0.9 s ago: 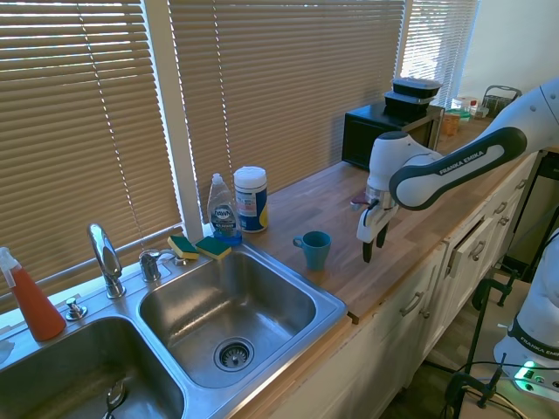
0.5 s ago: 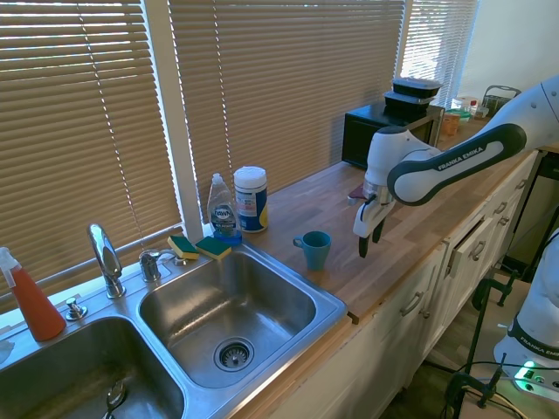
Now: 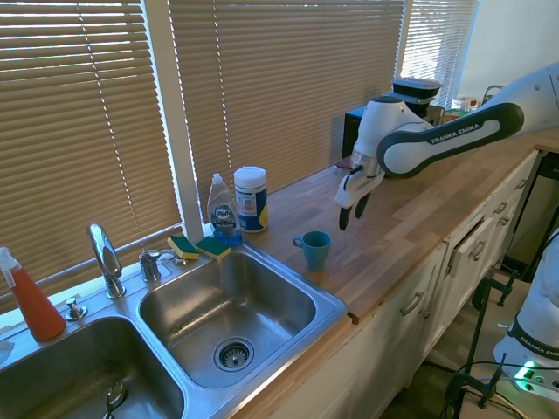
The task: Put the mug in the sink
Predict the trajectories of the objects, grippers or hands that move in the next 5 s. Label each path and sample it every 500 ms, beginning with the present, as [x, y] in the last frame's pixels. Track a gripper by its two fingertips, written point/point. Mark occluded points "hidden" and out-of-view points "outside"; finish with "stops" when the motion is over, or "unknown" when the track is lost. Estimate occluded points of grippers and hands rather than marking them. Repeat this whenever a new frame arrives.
teal mug: [314, 250] [314, 250] [314, 250] [314, 250] [314, 249] [311, 247] [310, 244] [295, 244] [251, 261] [207, 295] [205, 314]
gripper: [358, 217]/[344, 229] [334, 222]/[318, 232] [328, 237]/[312, 248] [326, 242]/[310, 252] [323, 245]/[315, 250] [320, 246]/[318, 247] [319, 242]/[319, 243] [305, 240]/[304, 240] [257, 255]/[257, 255] [218, 287]/[218, 287] [215, 312]/[214, 312]

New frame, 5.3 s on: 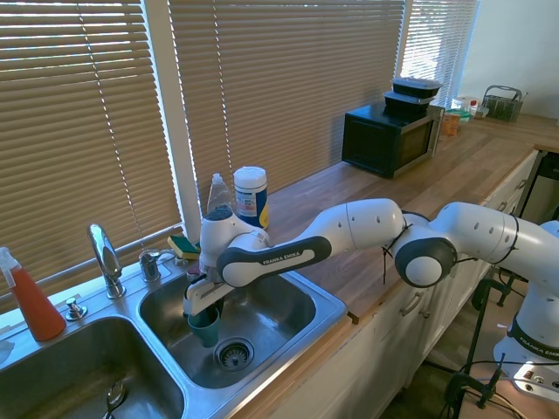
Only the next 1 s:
teal mug: [204, 326] [205, 333] [209, 340]

